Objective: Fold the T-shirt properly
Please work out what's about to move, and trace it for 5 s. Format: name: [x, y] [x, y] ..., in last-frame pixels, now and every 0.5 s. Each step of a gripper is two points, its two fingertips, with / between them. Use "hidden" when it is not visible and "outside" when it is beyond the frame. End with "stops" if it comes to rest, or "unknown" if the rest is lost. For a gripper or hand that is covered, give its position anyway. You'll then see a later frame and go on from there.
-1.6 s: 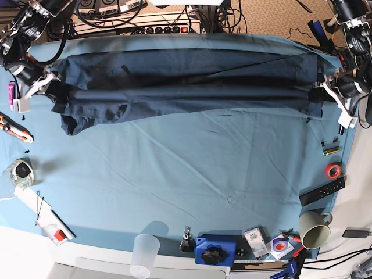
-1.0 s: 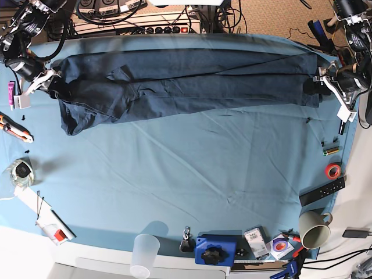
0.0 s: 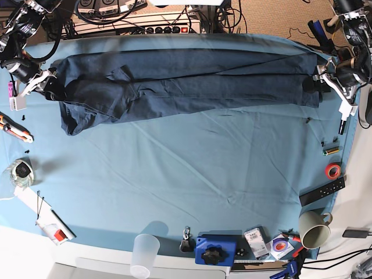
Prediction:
dark blue T-shirt: [178, 83] [178, 83] [176, 83] [169, 83] [151, 84] [140, 85] stops
robot's left gripper: [316, 89]/[304, 90] [306, 85]/[301, 86] [301, 91]/[300, 91] [265, 88]/[263, 87] [195, 83]/[193, 81] [151, 87]/[149, 86] [149, 93]/[135, 81] [161, 87]/[154, 82] [162, 81]/[157, 77] [162, 72]/[156, 68] [159, 69]/[154, 66]
robot's right gripper: [68, 93]/[61, 94] [68, 93]/[61, 94] [68, 94]/[61, 94] [67, 95]/[61, 95] [67, 95]/[61, 95] [67, 95]/[61, 95] [67, 96]/[60, 96] [66, 96]/[60, 97] [46, 108]/[40, 109] [41, 104]/[34, 105] [30, 116]/[27, 114]

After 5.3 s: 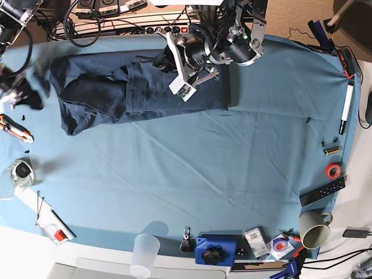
robot's left gripper: [159, 70]/[154, 66] [159, 70]/[154, 66] [159, 70]/[154, 66] [158, 72]/[153, 68] [158, 73]/[153, 69] [158, 74]/[153, 70] [158, 74]/[153, 70] [158, 73]/[153, 70] [157, 72]/[152, 68] [180, 81]/[174, 78] [240, 97]/[234, 95]
robot's right gripper: [45, 104]/[43, 100] [66, 99]/[64, 95] [68, 101]/[66, 97] [67, 102]/[64, 99] [76, 102]/[73, 100] [84, 98]/[81, 95] [86, 96]/[85, 95] [84, 101]/[83, 101] [85, 102]/[84, 103] [61, 121]/[60, 121] [76, 119]/[75, 120]

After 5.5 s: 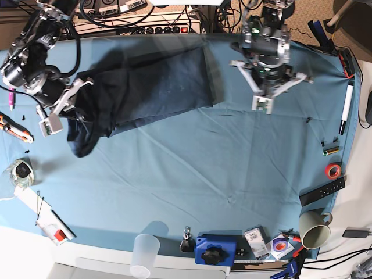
dark blue T-shirt: [142, 93] [162, 88] [159, 89] [158, 90] [158, 90] [160, 89] [163, 86] [162, 86] [164, 85] [160, 87] [160, 88]
robot's left gripper: [273, 97]/[266, 96] [308, 96]/[301, 96] [308, 97]/[302, 96] [308, 98]/[302, 98] [308, 94]/[302, 94] [306, 93]/[300, 93] [305, 94]/[299, 94] [304, 94]/[298, 94] [304, 95]/[298, 94] [310, 95]/[307, 95] [307, 80]/[307, 80]
robot's right gripper: [94, 113]/[93, 114] [151, 104]/[150, 105] [173, 96]/[172, 97] [201, 77]/[195, 85] [145, 119]/[144, 119] [114, 112]/[113, 112] [170, 79]/[169, 80] [164, 115]/[163, 116] [174, 115]/[174, 116] [162, 120]/[161, 121] [128, 83]/[128, 83]

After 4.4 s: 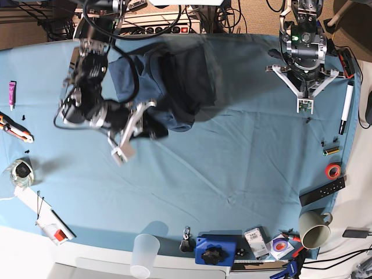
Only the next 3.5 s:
robot's left gripper: [307, 95]/[301, 95] [308, 89]/[308, 89] [301, 52]/[300, 52] [287, 9]/[287, 9] outside outside outside [264, 6]/[264, 6]
robot's right gripper: [166, 129]/[165, 129] [135, 94]/[135, 94] [114, 41]/[114, 41] outside outside outside [135, 11]/[134, 11] [132, 10]/[131, 10]

